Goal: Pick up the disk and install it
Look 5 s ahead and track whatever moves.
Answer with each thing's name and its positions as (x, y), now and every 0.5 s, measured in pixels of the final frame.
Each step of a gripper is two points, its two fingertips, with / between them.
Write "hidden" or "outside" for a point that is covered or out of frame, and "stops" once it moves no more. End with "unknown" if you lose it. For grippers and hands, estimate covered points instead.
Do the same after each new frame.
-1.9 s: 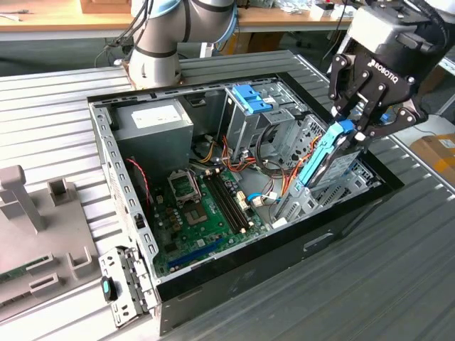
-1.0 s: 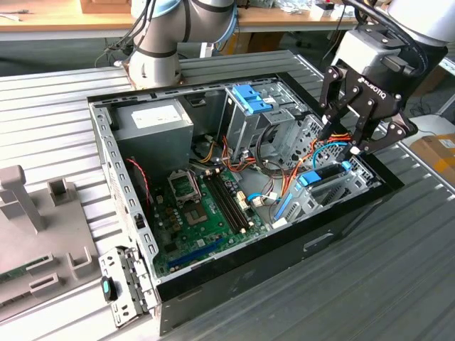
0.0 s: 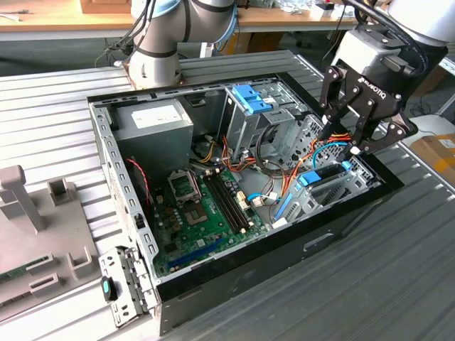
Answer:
gripper: (326, 138)/(343, 157) (328, 137)/(346, 155) (337, 134)/(355, 152) (343, 131)/(361, 148) (345, 130)/(363, 146) (346, 128)/(366, 144) (349, 125)/(369, 140) (356, 122)/(375, 137) (360, 121)/(380, 135) (360, 122)/(380, 135) (355, 128)/(377, 139)

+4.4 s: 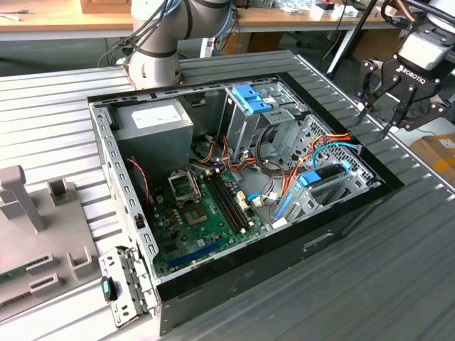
gripper: (360, 121)/(380, 135) (356, 127)/(377, 139) (354, 131)/(375, 141) (349, 134)/(371, 143) (348, 137)/(369, 144) (345, 136)/(366, 142) (344, 135)/(365, 142) (344, 135)/(365, 142) (347, 136)/(362, 141) (348, 137)/(360, 141) (351, 138)/(358, 140)

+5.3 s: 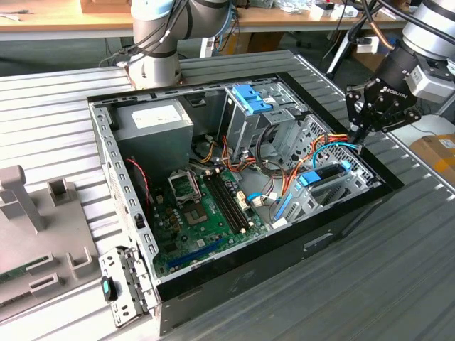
multicoloured power cable: (316, 151) (316, 151) (316, 151) (315, 150) (315, 149) (316, 148) (314, 149) (312, 151) (309, 152) stops
blue SATA data cable: (333, 149) (333, 149) (333, 149) (333, 149) (333, 149) (333, 149) (333, 149) (332, 150) (330, 152) (328, 153) (325, 155)
gripper: (351, 138)/(358, 140) (353, 138)/(356, 140) (351, 139)/(354, 140) (351, 137)/(355, 138) (351, 136)/(355, 137) (350, 136)/(354, 137) (348, 138)/(352, 139) (342, 140)/(346, 141) (339, 142)/(343, 143) (337, 142)/(342, 144) (333, 145)/(337, 146)

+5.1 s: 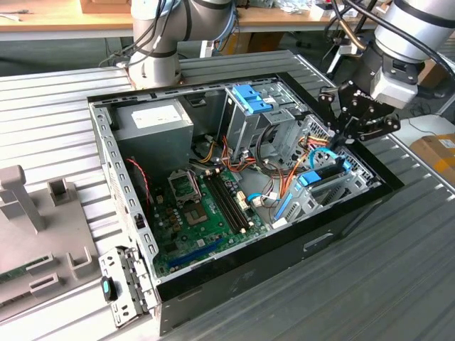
gripper: (332, 145)/(336, 147) (331, 146)/(335, 148) (331, 146)/(334, 149) (331, 147)/(334, 149) (330, 147)/(334, 150) (330, 147)/(334, 150) (331, 150)/(334, 153) (331, 152)/(334, 155) (331, 151)/(334, 154) (334, 155)/(337, 158) (333, 157)/(336, 161)

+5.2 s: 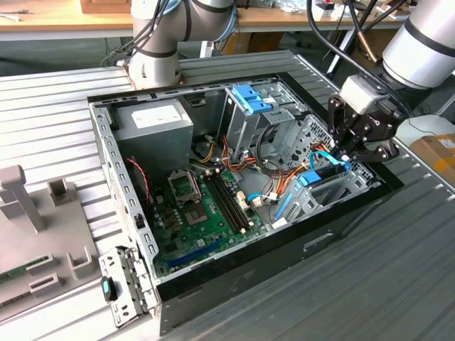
gripper: (333, 158)/(336, 161) (333, 158)/(336, 161) (332, 159)/(335, 162) (332, 160)/(335, 163) (332, 161)/(334, 164) (331, 162)/(334, 165) (330, 164)/(333, 167) (334, 156)/(339, 162) (343, 143)/(349, 150) (348, 136)/(354, 143) (355, 144)/(362, 150)

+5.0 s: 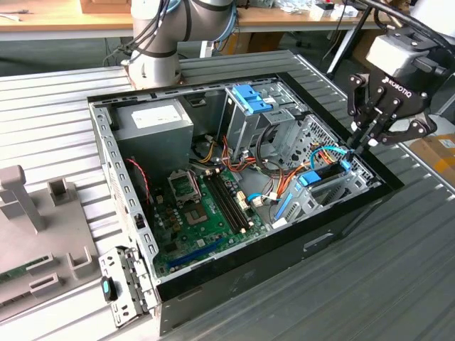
gripper: (355, 144)/(362, 150) (353, 146)/(361, 153) (349, 151)/(356, 157) (348, 150)/(358, 158) (344, 145)/(363, 162) (351, 153)/(354, 156) (351, 153)/(354, 155) (347, 148)/(350, 151) (344, 149)/(346, 152) (340, 153)/(342, 156) (337, 151)/(340, 154)

